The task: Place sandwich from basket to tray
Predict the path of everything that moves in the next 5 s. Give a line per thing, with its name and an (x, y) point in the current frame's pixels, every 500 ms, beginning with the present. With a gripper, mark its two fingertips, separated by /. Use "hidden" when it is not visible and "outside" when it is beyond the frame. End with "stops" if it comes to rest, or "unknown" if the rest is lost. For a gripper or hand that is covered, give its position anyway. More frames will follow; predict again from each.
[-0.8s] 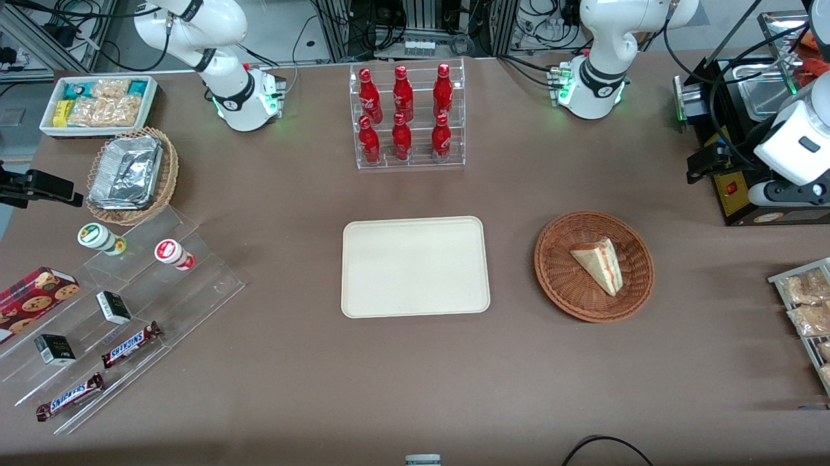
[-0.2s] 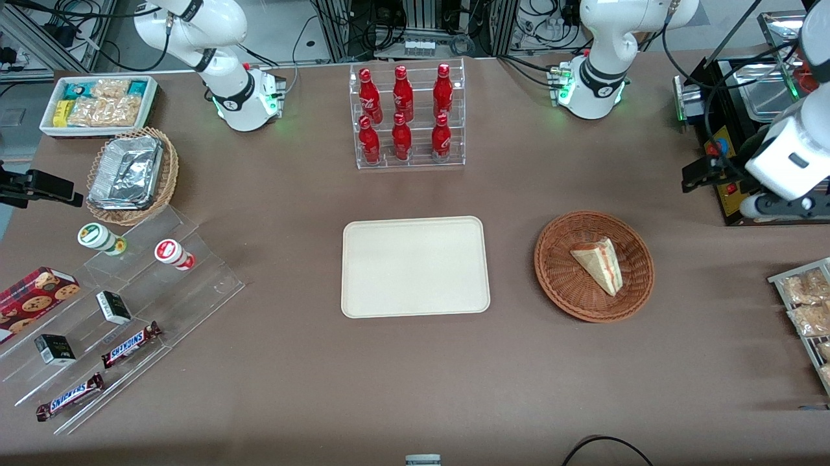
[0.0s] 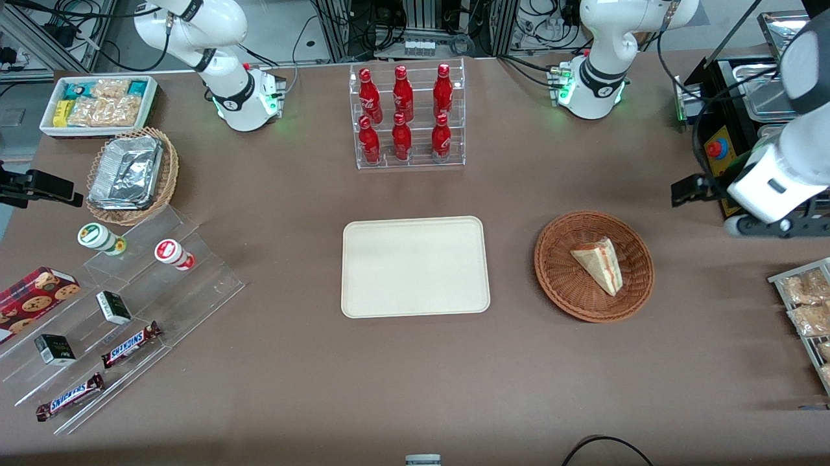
triangular sandwich: (599, 265) (599, 265) (599, 265) (599, 265) (599, 265) (599, 265) (599, 265) (600, 265) (607, 268) (602, 271) (537, 271)
gripper: (675, 202)/(725, 203) (640, 226)/(685, 227) (609, 236)/(649, 233) (597, 246)/(630, 231) (595, 254)/(623, 234) (589, 259)/(616, 239) (588, 263)/(614, 243) (594, 259)/(607, 247) (604, 257)/(610, 251) (603, 256)/(609, 253) (537, 253)/(543, 252)

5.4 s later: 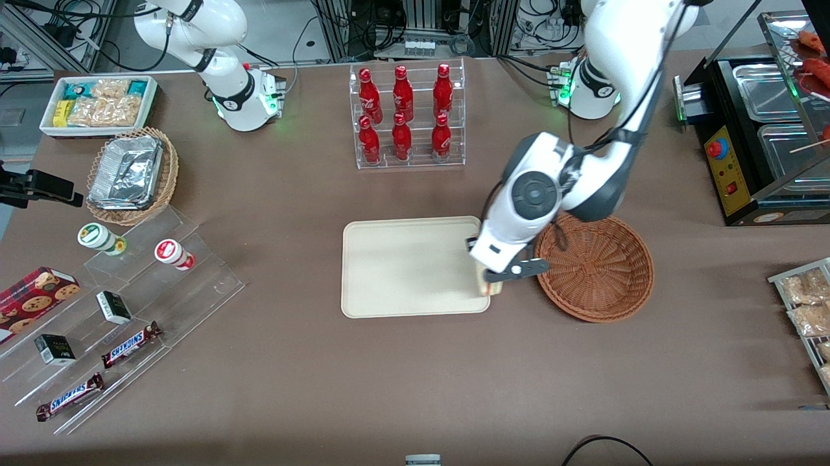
triangular sandwich: (490, 271) (443, 268) (423, 267) (421, 267) (419, 260) stops
gripper: (488, 250)/(494, 249) (439, 249)/(445, 248) (417, 248)/(422, 246) (416, 250)/(421, 249) (415, 246)/(420, 244) (407, 249)/(425, 242) (398, 247)/(434, 235) (438, 255)/(479, 246) (540, 254)/(587, 250) (604, 237)/(653, 238) (646, 207)/(697, 209)

